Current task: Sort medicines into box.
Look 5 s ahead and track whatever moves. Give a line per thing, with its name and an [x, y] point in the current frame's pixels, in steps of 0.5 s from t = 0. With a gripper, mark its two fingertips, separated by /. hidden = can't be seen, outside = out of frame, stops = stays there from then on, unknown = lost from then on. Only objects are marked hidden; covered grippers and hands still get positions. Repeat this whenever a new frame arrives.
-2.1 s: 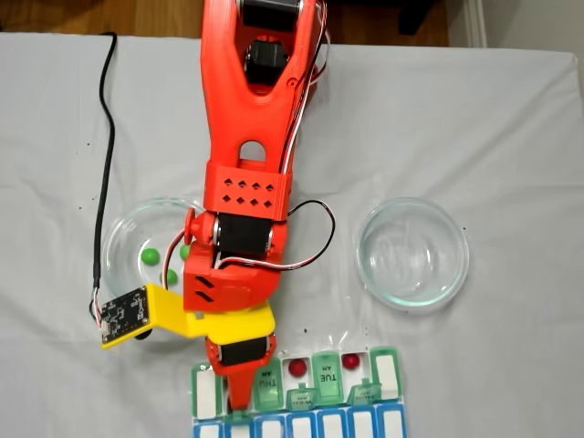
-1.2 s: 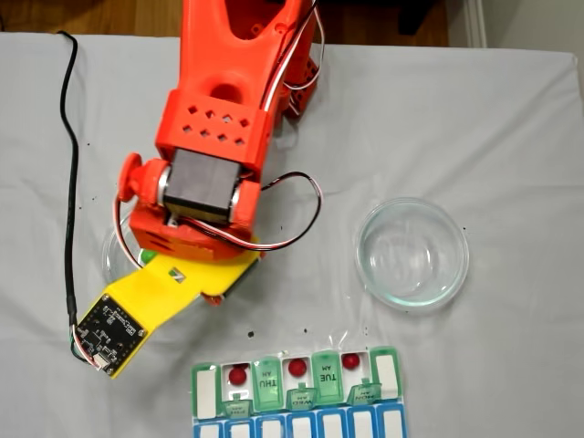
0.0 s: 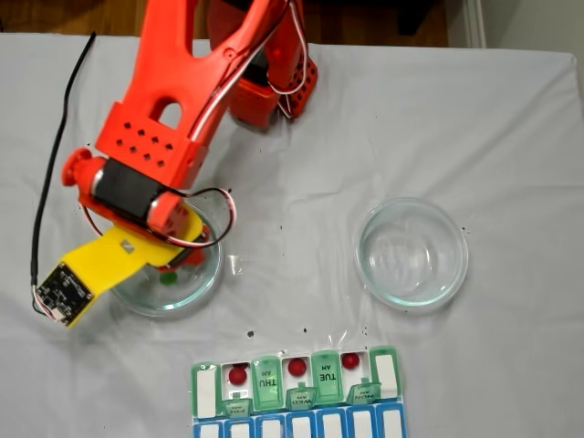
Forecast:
gripper: [175, 237]/[193, 257] [175, 249]/[193, 270] [180, 247]/[199, 268] [180, 248]/[199, 269] [184, 244]/[200, 262] [183, 244]/[199, 262] [178, 242]/[195, 260] [174, 240]/[193, 260] [172, 239]/[191, 259] [168, 245]/[187, 266] [171, 240]/[191, 261]

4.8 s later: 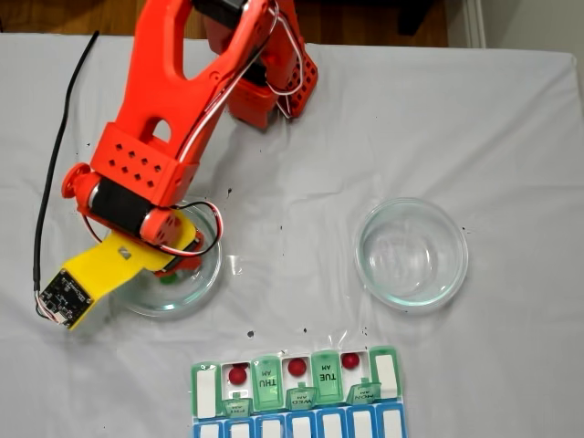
green pill: hidden hidden hidden [281, 314] hidden hidden hidden hidden [349, 377] stops
gripper: [171, 240]/[191, 261] [171, 240]/[178, 248] [173, 238]/[180, 245] [222, 290]/[228, 300] [338, 336]/[344, 346] [347, 342]/[352, 351] [351, 369]/[357, 379] [356, 366]/[371, 389] [323, 362]/[326, 367] [206, 260]/[206, 260] [182, 259]/[187, 266]

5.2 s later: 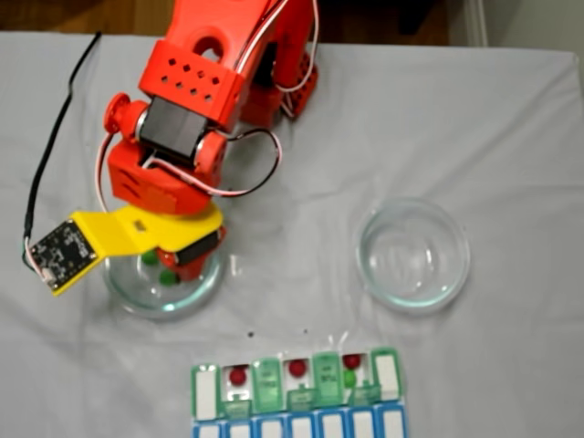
green pill: [168, 276] [168, 276] [168, 276] [168, 276] [157, 273] [141, 269] [139, 268] [140, 271] [145, 277] [148, 283] [150, 285]
gripper: [173, 264]/[182, 277] [170, 259]/[181, 272] [167, 256]/[177, 269] [163, 261]/[174, 275] [163, 268]/[174, 280] [170, 268]/[180, 280] [164, 266]/[175, 280] [164, 252]/[177, 267] [140, 255]/[159, 271] [130, 263]/[151, 280] [136, 272]/[156, 294]

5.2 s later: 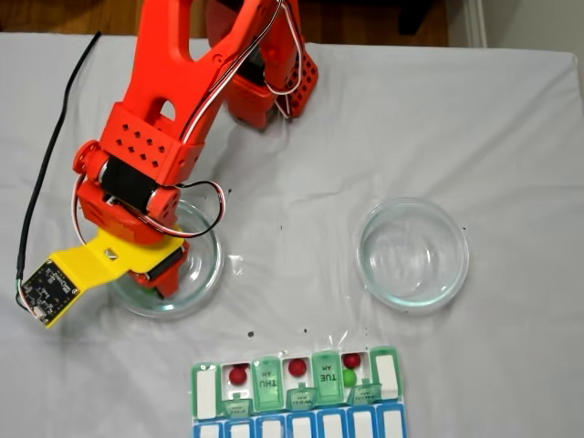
green pill: [151, 286] hidden hidden hidden hidden [240, 318] [296, 349] hidden hidden [291, 382] [291, 382]
gripper: [143, 270]/[163, 292] [142, 275]/[159, 298] [140, 277]/[152, 294] [144, 277]/[151, 285] [166, 262]/[173, 270] [254, 320]/[259, 330] [291, 361]/[296, 370] [291, 373]/[296, 383] [289, 364]/[307, 400] [210, 313]/[210, 313] [161, 266]/[161, 266]

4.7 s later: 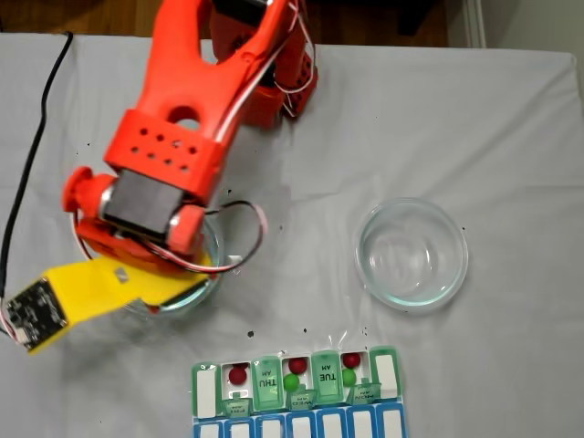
gripper: [177, 283]/[177, 283] [153, 269]/[159, 283] [177, 254]/[188, 275] [174, 262]/[185, 284] [174, 270]/[185, 291] [180, 272]/[190, 294] [193, 262]/[205, 283] [209, 240]/[221, 259] [213, 226]/[231, 250] [214, 228]/[225, 246] [209, 221]/[214, 230]

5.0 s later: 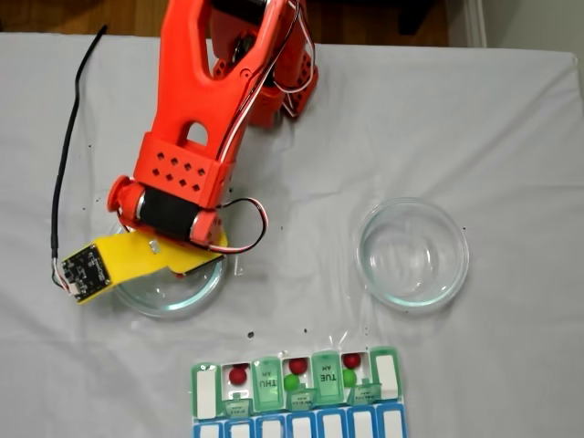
gripper: [209, 221]/[214, 230] [163, 275]/[166, 285] [219, 353]/[220, 363] [242, 387]/[244, 398] [234, 397]/[236, 408] [226, 390]/[227, 401] [216, 386]/[218, 396] [207, 389]/[208, 400] [206, 382]/[209, 415] [206, 379]/[210, 413] [204, 377]/[206, 397]

